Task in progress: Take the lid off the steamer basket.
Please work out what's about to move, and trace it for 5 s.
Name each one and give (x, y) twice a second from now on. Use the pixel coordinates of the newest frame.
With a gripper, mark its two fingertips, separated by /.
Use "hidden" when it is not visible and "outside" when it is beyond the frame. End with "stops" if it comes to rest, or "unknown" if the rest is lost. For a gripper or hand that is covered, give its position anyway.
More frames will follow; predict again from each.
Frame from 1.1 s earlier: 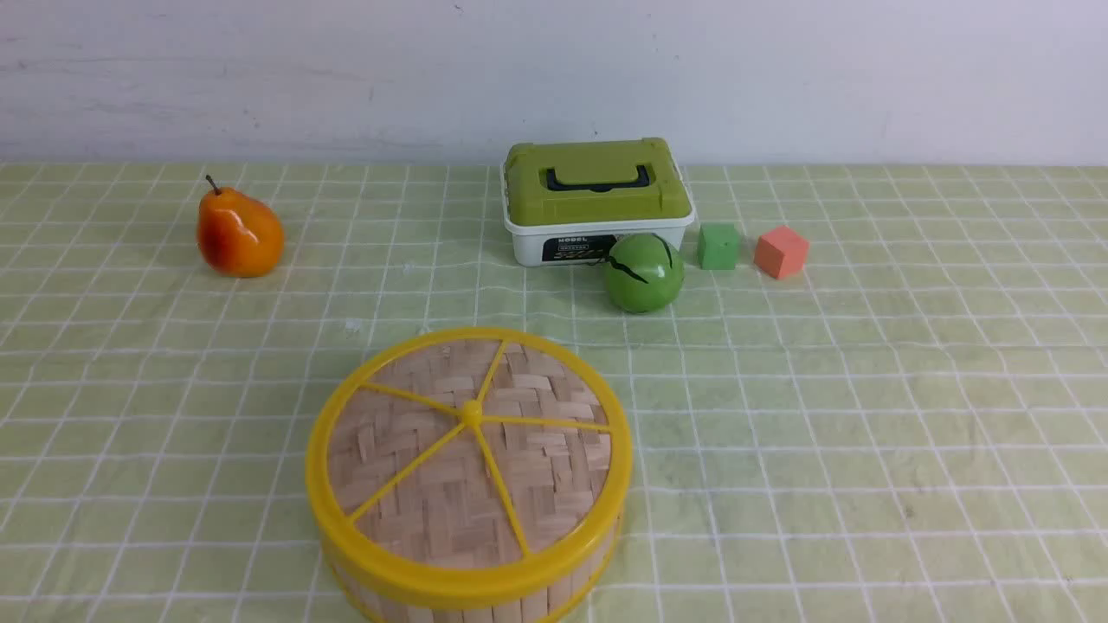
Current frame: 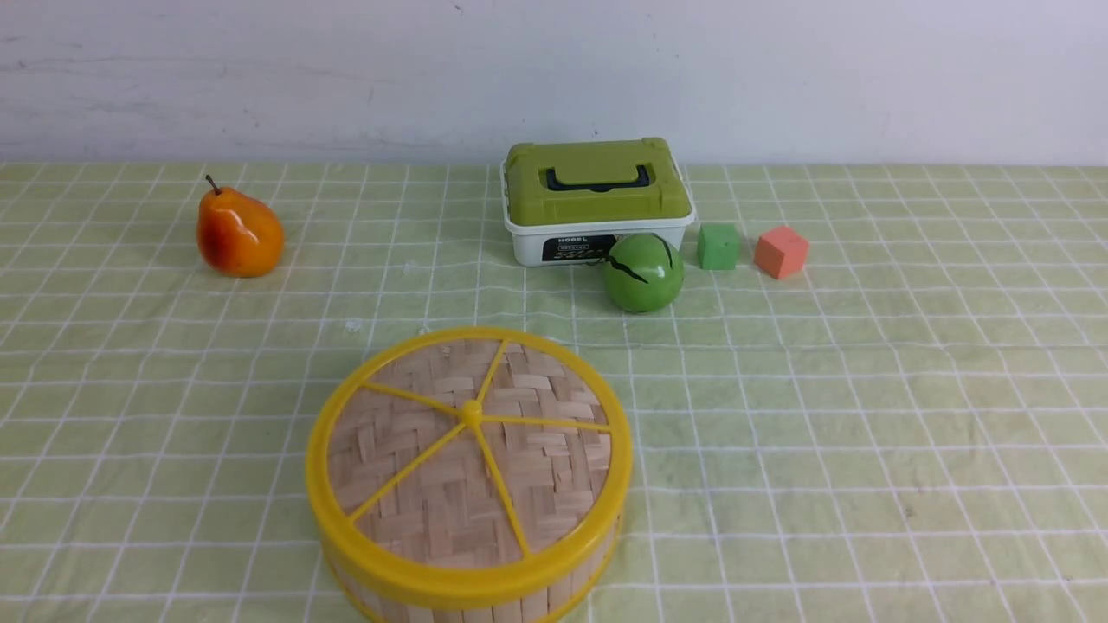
woven steamer lid with yellow rim: (469, 459) (469, 459) (469, 459) (469, 459) (469, 459) (469, 459) (469, 459) (469, 459) (528, 355) (761, 327) (885, 422)
robot's right gripper: outside outside outside outside outside (777, 308)/(780, 304) (463, 397)/(503, 353) (442, 438)/(480, 401) (466, 403)/(476, 393) (865, 198)/(878, 191) (853, 416)/(864, 412)

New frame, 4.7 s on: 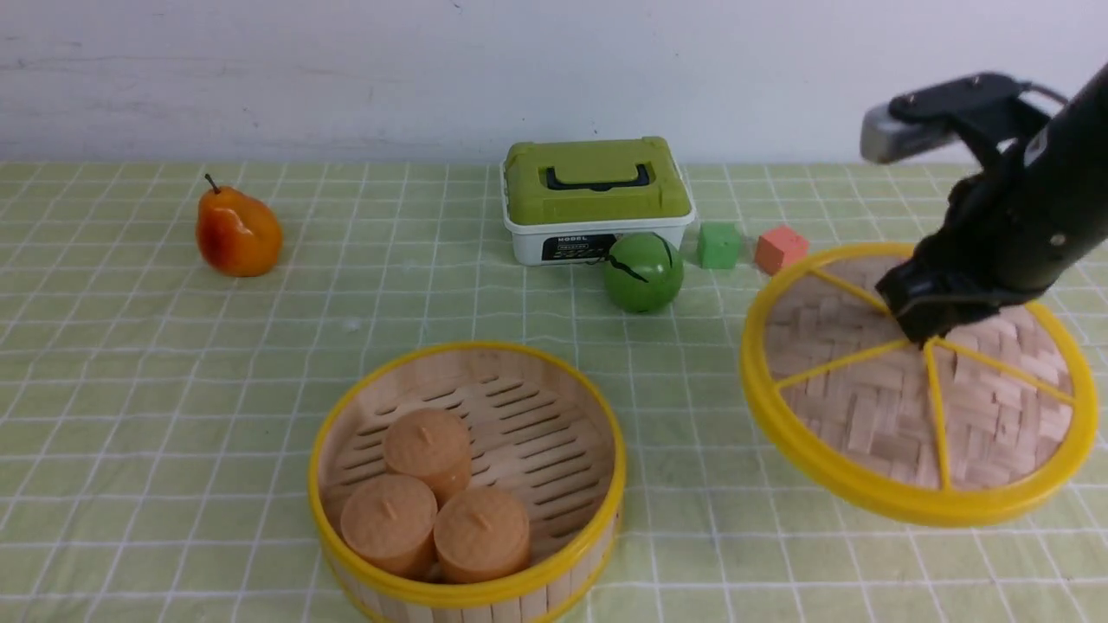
woven steamer lid with yellow rim: (919, 381) (854, 459) (841, 474) stops
robot's right gripper: (909, 323)/(922, 318) (833, 435)/(847, 430) (884, 268)/(952, 250) outside outside outside outside outside stops

